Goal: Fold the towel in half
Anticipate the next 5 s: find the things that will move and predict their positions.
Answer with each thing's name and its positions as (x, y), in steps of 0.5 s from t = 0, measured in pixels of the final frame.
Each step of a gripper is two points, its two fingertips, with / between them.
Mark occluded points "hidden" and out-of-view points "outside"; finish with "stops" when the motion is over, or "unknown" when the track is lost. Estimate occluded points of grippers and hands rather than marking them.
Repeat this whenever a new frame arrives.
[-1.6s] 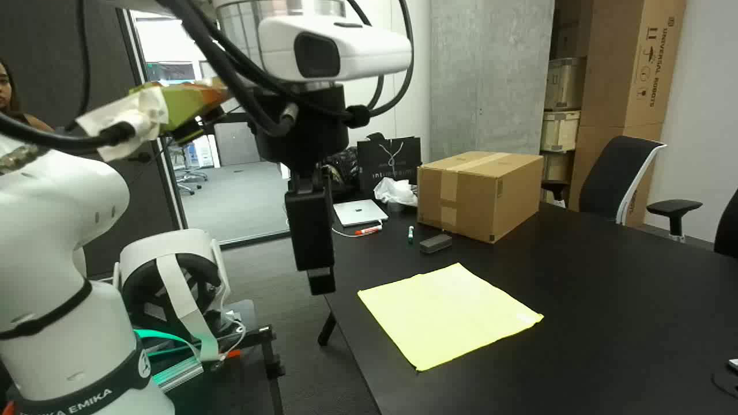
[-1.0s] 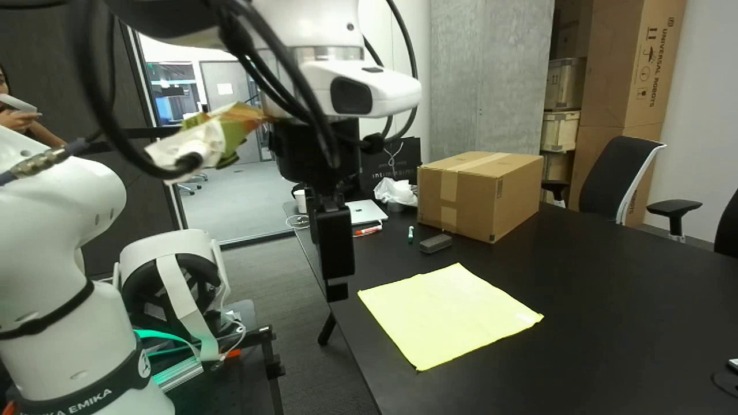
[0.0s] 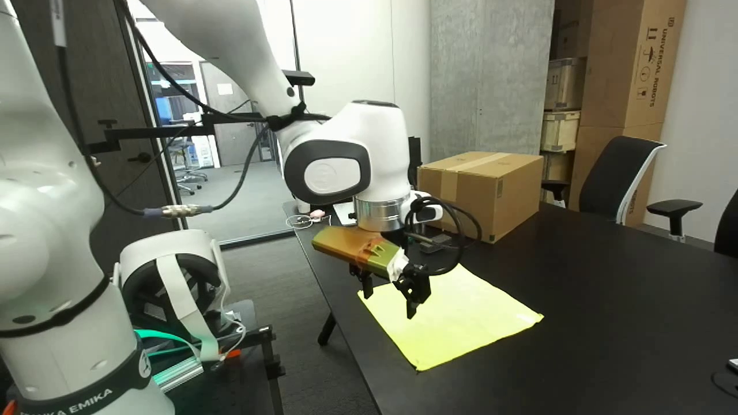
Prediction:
yellow towel: (449, 314) (449, 314) (449, 314) (449, 314) (449, 316) (449, 318) (449, 323) (449, 332) (449, 341) (451, 341) (458, 336)
gripper: (411, 314)/(371, 297) (422, 330)/(395, 305) (437, 362)/(422, 330) (435, 379)/(430, 346) (425, 375)/(423, 344) (426, 377)/(424, 347) (424, 374)/(423, 361) (415, 385)/(416, 377) (413, 389)/(413, 386) (421, 368)/(421, 365) (454, 336)/(454, 334)

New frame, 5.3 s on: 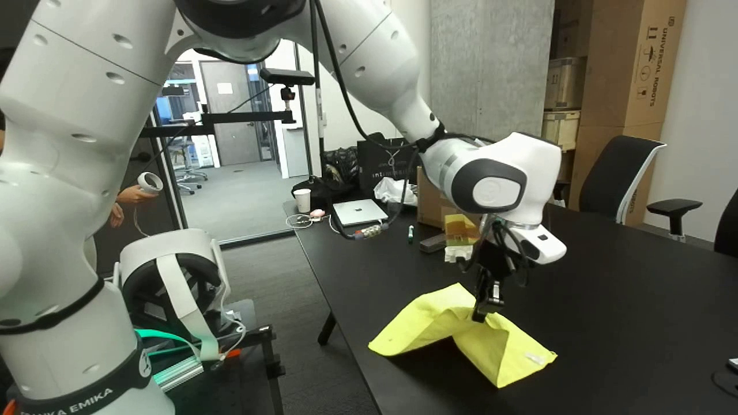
yellow towel: (464, 332) (476, 331) (490, 335) stops
gripper: (478, 323)/(477, 320) (508, 314)/(508, 312) (547, 341)/(546, 337) (570, 359)/(566, 334) (535, 353)/(521, 318) (462, 357)/(443, 323) (430, 362)/(402, 335) (443, 359)/(406, 343) (458, 345)/(418, 341) (456, 353)/(416, 355) (457, 357)/(418, 360)

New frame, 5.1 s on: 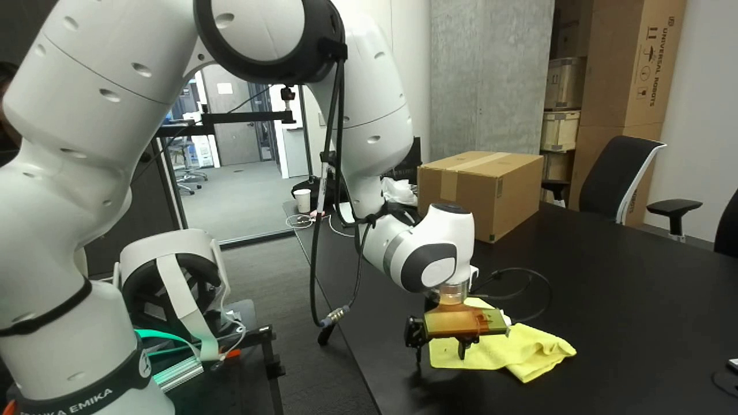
gripper: (459, 356)/(420, 359) (462, 358)/(423, 361) (463, 361)/(424, 364) (458, 367)/(435, 367) (451, 371)/(447, 371) (441, 368)/(437, 368) (452, 339)/(448, 338) (464, 301)/(461, 301) (468, 286)/(465, 286) (498, 267)/(495, 266) (520, 284)/(504, 280)

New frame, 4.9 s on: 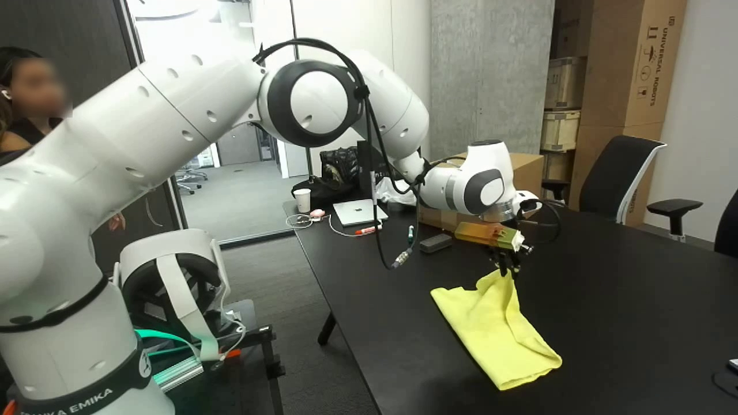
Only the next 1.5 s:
gripper: (516, 278)/(506, 275) (536, 307)/(505, 295) (546, 352)/(508, 322) (511, 342)/(478, 303)

